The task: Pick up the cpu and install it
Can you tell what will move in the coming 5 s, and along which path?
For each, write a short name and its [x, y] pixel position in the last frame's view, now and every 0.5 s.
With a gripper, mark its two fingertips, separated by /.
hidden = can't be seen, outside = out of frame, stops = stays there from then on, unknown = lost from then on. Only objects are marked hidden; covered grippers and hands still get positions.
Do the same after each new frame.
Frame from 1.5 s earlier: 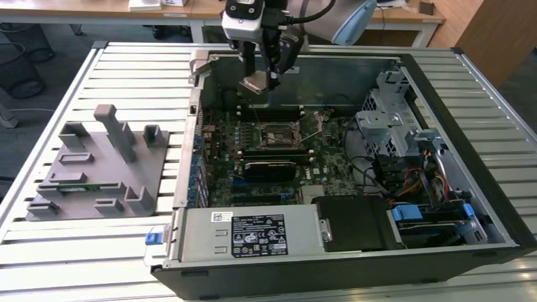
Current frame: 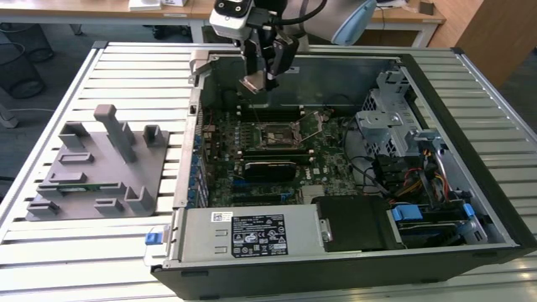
gripper: [268, 94]/[252, 81] [267, 94]/[253, 81] [267, 94]/[253, 81] [267, 94]/[253, 81] [266, 95]/[254, 81] [265, 96]/[254, 82] [264, 97]/[255, 82] [263, 98]/[256, 83] [265, 98]/[258, 83] [270, 98]/[263, 83] [270, 99]/[264, 84]

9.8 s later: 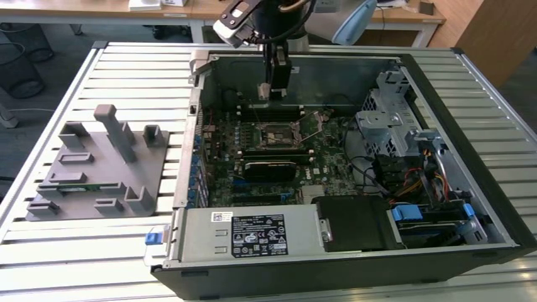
square silver CPU: [272, 91] [272, 93] [273, 95] [274, 97] [274, 98] [275, 100] [276, 101] [277, 103] [278, 106] [279, 108] [279, 111]
gripper: [274, 105]/[271, 90] [274, 107]/[271, 92] [274, 108]/[271, 93] [275, 110]/[272, 95] [276, 111]/[273, 97] [276, 113]/[273, 98] [278, 115]/[274, 101] [279, 117]/[275, 102] [279, 119]/[276, 104] [279, 122]/[276, 108] [279, 125]/[276, 110]

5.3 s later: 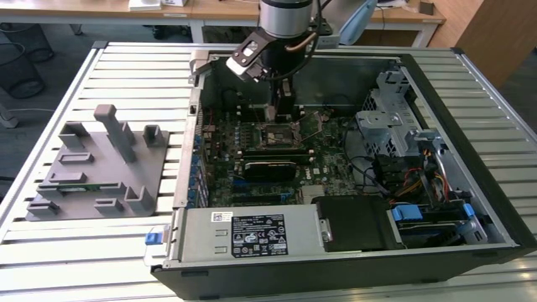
square silver CPU: [279, 112] [279, 114] [279, 116] [279, 117] [279, 119] [279, 121] [279, 123] [280, 125] stops
gripper: [279, 126]/[276, 112] [279, 128]/[276, 114] [280, 130]/[277, 115] [280, 131]/[277, 117] [280, 134]/[277, 119] [280, 135]/[277, 121] [279, 137]/[277, 122] [279, 138]/[277, 124] stops

